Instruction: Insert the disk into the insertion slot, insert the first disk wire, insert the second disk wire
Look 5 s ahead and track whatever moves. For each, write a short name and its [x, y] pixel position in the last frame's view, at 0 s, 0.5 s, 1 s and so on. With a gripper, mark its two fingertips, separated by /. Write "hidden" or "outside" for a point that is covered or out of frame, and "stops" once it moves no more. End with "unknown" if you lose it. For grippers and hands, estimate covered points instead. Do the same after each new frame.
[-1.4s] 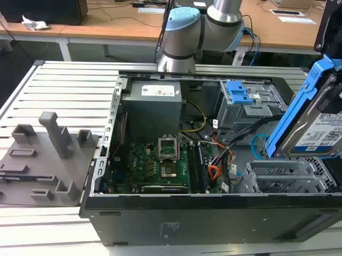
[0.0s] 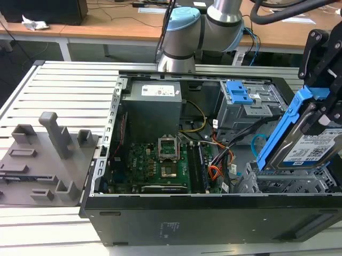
hard disk in blue caddy: [310, 132] [307, 135] [305, 138] [303, 140] [301, 139] [297, 143] [295, 146] [294, 147] [294, 148] stops
gripper: [300, 114]/[310, 128] [296, 121]/[305, 135] [295, 122]/[304, 135] [294, 124]/[302, 138] [292, 123]/[300, 137] [288, 129]/[295, 142] [287, 131]/[294, 144] [286, 132]/[293, 145] [285, 133]/[292, 146] stops

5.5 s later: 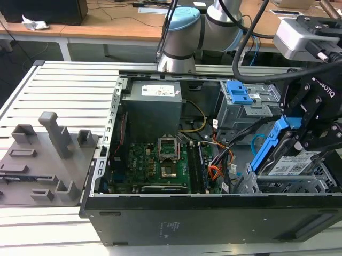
hard disk in blue caddy: [291, 151] [291, 152] [290, 153] [289, 154] [288, 155] [287, 156] [286, 157] [285, 159] [282, 164] [279, 170] [275, 177]
gripper: [282, 137]/[290, 150] [282, 138]/[289, 151] [281, 139]/[288, 152] [281, 140]/[288, 153] [280, 141]/[287, 154] [279, 142]/[286, 155] [278, 144]/[285, 157] [277, 146]/[283, 159] [276, 147]/[282, 160] [275, 146]/[283, 162] [276, 150]/[281, 159]

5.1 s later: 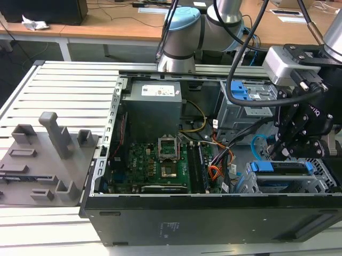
gripper: [277, 151]/[280, 158] [278, 154]/[278, 155] [278, 155]/[278, 155] [282, 154]/[282, 155] [292, 154]/[292, 154] [295, 154]/[295, 155] [295, 155]/[295, 156] [295, 157]/[295, 157] stops

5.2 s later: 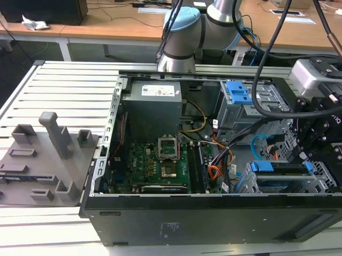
gripper: [295, 157]/[296, 158] [296, 154]/[296, 154] [294, 148]/[294, 148] [290, 140]/[290, 140] [289, 134]/[289, 134] [288, 134]/[289, 134] [286, 130]/[291, 138] [286, 129]/[290, 137] [283, 126]/[287, 134] [277, 126]/[281, 134] [274, 130]/[279, 138]

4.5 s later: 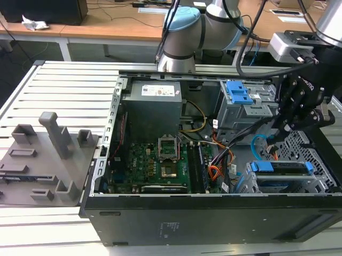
red and orange disk power wire: [273, 152] [273, 152] [273, 152] [272, 151] [273, 151] [275, 151] [276, 152] [278, 154] [280, 155] [282, 156] [282, 158]
gripper: [277, 126]/[281, 134] [274, 130]/[279, 138] [274, 131]/[278, 138] [276, 134]/[277, 136] [276, 134]/[277, 136] [281, 133]/[282, 136] [284, 139]/[285, 141] [288, 145]/[289, 148] [291, 151]/[292, 153] [294, 156]/[295, 159] [296, 160]/[297, 162]

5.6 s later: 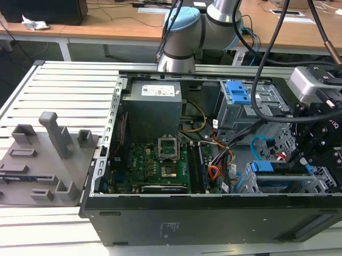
gripper: [295, 161]/[296, 164] [296, 159]/[297, 162] [293, 155]/[295, 158] [293, 156]/[294, 158] [292, 157]/[294, 159] [292, 159]/[294, 162] [292, 159]/[294, 162] [291, 158]/[295, 164] [297, 151]/[300, 157] [306, 139]/[310, 146] [310, 134]/[314, 141]

